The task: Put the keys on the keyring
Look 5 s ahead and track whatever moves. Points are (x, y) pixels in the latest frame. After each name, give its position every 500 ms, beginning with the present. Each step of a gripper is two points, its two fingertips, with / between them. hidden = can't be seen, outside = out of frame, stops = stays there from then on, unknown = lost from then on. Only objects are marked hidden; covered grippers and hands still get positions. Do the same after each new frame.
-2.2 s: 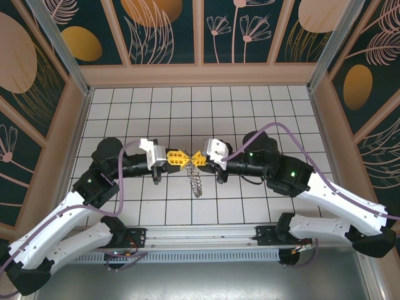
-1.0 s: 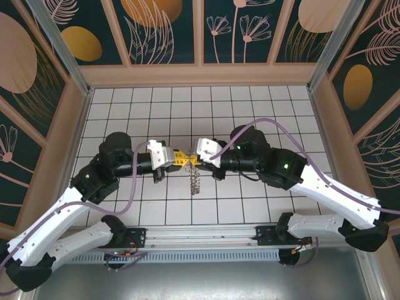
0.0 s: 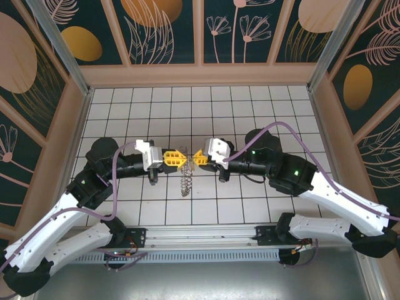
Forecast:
robot's right gripper: (195, 159)/(195, 159) (190, 158)/(191, 155) (201, 159)/(203, 152) (192, 164)/(193, 157) (190, 162)/(190, 160) stops

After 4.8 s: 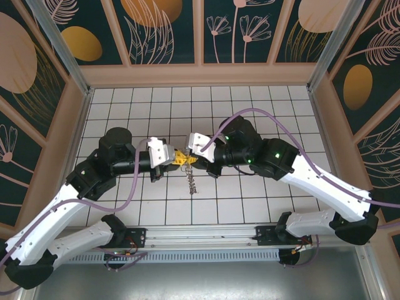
metal keyring holder with small rings: (190, 171) (190, 173) (190, 174) (189, 176) (187, 177) (185, 177) (186, 179) (185, 180) (187, 175) (188, 172) (188, 169)
key with yellow tag: (186, 163) (184, 163) (182, 165) (181, 167) (180, 168) (180, 169) (180, 170) (180, 170) (183, 165) (186, 162) (189, 162)
robot's right gripper: (188, 160)/(188, 160) (189, 160)/(189, 159) (190, 160)/(190, 160) (188, 161)/(189, 159) (189, 161)/(189, 158) (203, 168)/(204, 157) (190, 167)/(191, 159) (188, 170)/(188, 161) (187, 165)/(187, 165) (187, 157)/(187, 157) (188, 159)/(188, 159)

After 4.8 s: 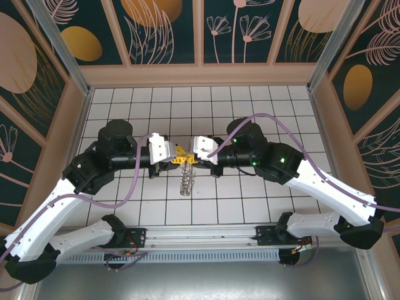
robot's right gripper: (188, 158)/(188, 158) (189, 159)/(189, 159) (192, 162)/(193, 158) (191, 161)/(191, 161) (189, 161)/(189, 161) (189, 165)/(190, 156) (196, 162)/(198, 152) (192, 163)/(193, 155) (190, 163)/(190, 159) (190, 158)/(190, 158) (191, 157)/(191, 157)

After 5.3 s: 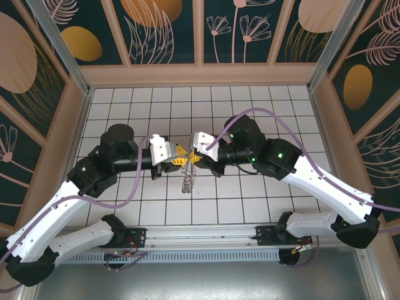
robot's right gripper: (191, 159)/(191, 159) (191, 159)/(191, 159) (191, 161)/(192, 160) (192, 161)/(192, 159) (189, 162)/(189, 162) (188, 164)/(188, 157) (196, 162)/(198, 153) (192, 164)/(192, 159) (188, 164)/(189, 162) (191, 159)/(191, 159) (192, 161)/(192, 161)

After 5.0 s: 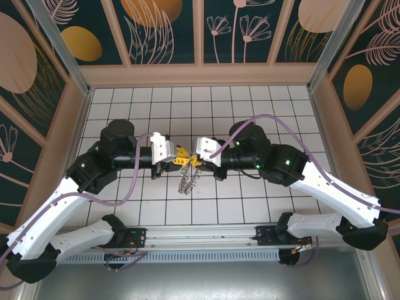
metal keyring holder with small rings: (189, 172) (188, 171) (189, 172) (196, 177) (194, 174) (192, 171) (190, 175) (193, 177) (191, 172) (192, 174) (193, 176)

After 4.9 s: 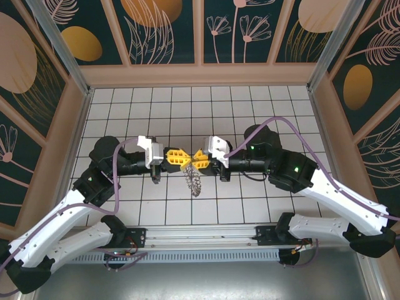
robot's right gripper: (193, 164)/(194, 160) (192, 165)/(193, 159) (193, 162)/(193, 162) (191, 166)/(191, 164) (188, 168)/(188, 163) (196, 168)/(197, 158) (191, 165)/(192, 156) (190, 161)/(190, 161) (192, 159)/(192, 159) (191, 163)/(191, 158) (187, 169)/(188, 161)

